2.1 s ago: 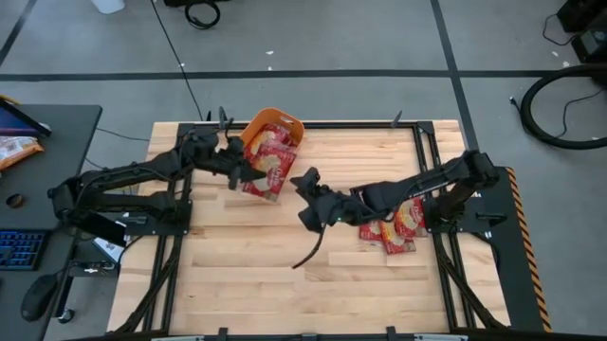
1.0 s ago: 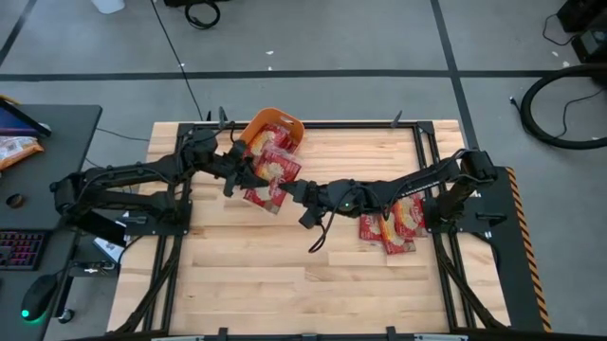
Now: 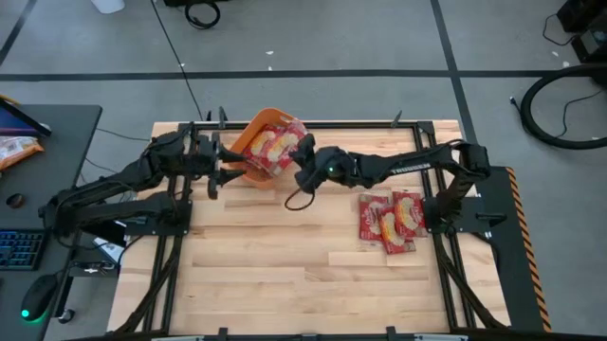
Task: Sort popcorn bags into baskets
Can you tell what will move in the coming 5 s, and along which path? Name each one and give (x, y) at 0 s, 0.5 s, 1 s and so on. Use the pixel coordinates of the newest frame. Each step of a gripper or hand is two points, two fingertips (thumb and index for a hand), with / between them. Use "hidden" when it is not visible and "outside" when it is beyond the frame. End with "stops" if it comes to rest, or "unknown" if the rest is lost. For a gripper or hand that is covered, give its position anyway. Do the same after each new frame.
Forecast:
red popcorn bag: (283, 148) (274, 143) (268, 146) stops
red popcorn bag: (410, 214) (410, 214) (410, 214) (410, 214) (410, 214) (410, 214) (390, 209) (377, 206) (375, 204) (374, 203) (372, 201)
red popcorn bag: (396, 230) (396, 230) (396, 230) (396, 230) (396, 230) (396, 230) (377, 228) (365, 226) (363, 225) stops
red popcorn bag: (374, 218) (374, 218) (374, 218) (374, 218) (374, 218) (374, 218) (354, 218) (341, 218) (338, 218) stops
robot's left gripper: (248, 158)/(248, 170) (245, 180)/(244, 192) (243, 195)/(240, 207) stops
robot's right gripper: (289, 156)/(289, 155) (277, 149)/(277, 147) (272, 147)/(270, 142) (291, 154)/(291, 146) (341, 203)/(343, 196) (389, 218)/(392, 211) (398, 223)/(402, 216) (336, 204)/(338, 197) (345, 204)/(349, 198) (354, 209)/(362, 198) (360, 207)/(362, 203)

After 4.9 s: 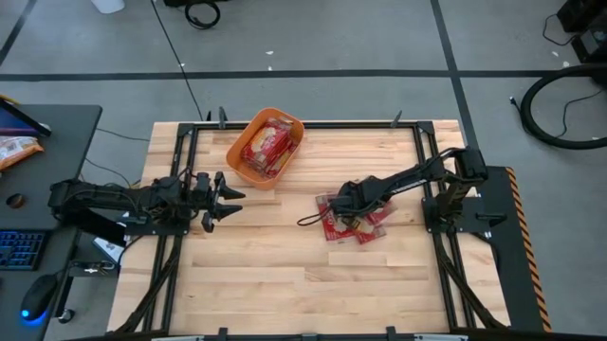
red popcorn bag: (375, 202) (359, 196) (327, 172) (299, 156) (271, 142) stops
red popcorn bag: (362, 221) (365, 224) (365, 224) (365, 224) (365, 224) (365, 224) (365, 224) (366, 224) (367, 222) (355, 206) (325, 173)
robot's left gripper: (246, 196)/(244, 207) (246, 196)/(244, 207) (246, 196)/(244, 207) (245, 194)/(243, 205) (244, 192)/(242, 204) (244, 185)/(243, 197) (243, 184)/(242, 196) (241, 182)/(241, 195) (229, 179)/(230, 192) stops
robot's right gripper: (359, 208)/(363, 201) (353, 204)/(353, 203) (327, 179)/(327, 179) (285, 156)/(285, 155) (278, 146)/(276, 143) (309, 173)/(310, 164) (334, 224)/(338, 215) (347, 233)/(354, 224) (354, 229)/(356, 226) (351, 220)/(351, 220) (315, 182)/(315, 182)

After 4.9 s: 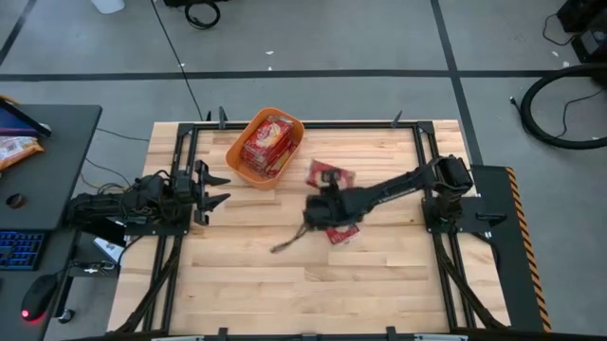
red popcorn bag: (330, 176) (307, 160) (283, 144) (265, 132) (266, 137) stops
red popcorn bag: (335, 220) (335, 220) (335, 220) (335, 220) (335, 220) (335, 220) (332, 214) (320, 186) (308, 158) (280, 132) (271, 134)
robot's left gripper: (231, 181)/(231, 194) (229, 176)/(230, 189) (221, 169)/(225, 183) (221, 166)/(226, 180) (221, 164)/(226, 177) (221, 163)/(226, 176) (220, 163)/(226, 175) (223, 164)/(227, 177) (224, 165)/(228, 178) (226, 169)/(229, 182) (220, 160)/(226, 173)
robot's right gripper: (323, 189)/(323, 189) (290, 157)/(290, 156) (272, 148)/(272, 148) (270, 141)/(267, 137) (285, 159)/(284, 152) (307, 209)/(312, 200) (320, 226)/(326, 216) (326, 221)/(326, 220) (305, 173)/(305, 171) (276, 146)/(275, 144) (276, 142)/(273, 138)

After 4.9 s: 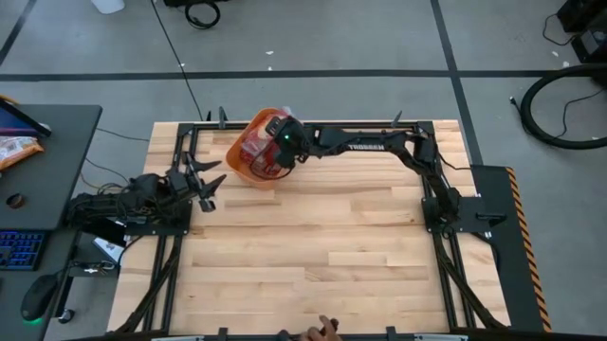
hand on the right: (301, 337)/(311, 329) (317, 339)/(327, 332) (314, 338)/(312, 326) (307, 338)/(307, 326) (305, 339)/(314, 334) outside outside outside outside outside outside
robot's left gripper: (222, 162)/(228, 175) (218, 159)/(225, 172) (216, 157)/(223, 169) (216, 157)/(223, 169) (218, 158)/(225, 171) (225, 166)/(229, 179) (232, 186)/(231, 199) (232, 197)/(228, 209) stops
robot's right gripper: (276, 141)/(273, 138) (278, 139)/(274, 135) (286, 122)/(286, 117) (277, 134)/(276, 129) (279, 126)/(279, 121) (298, 166)/(298, 165) (320, 186)/(320, 185) (340, 193)/(340, 192) (357, 194)/(357, 193) (368, 193)/(368, 192) (370, 191)/(370, 191)

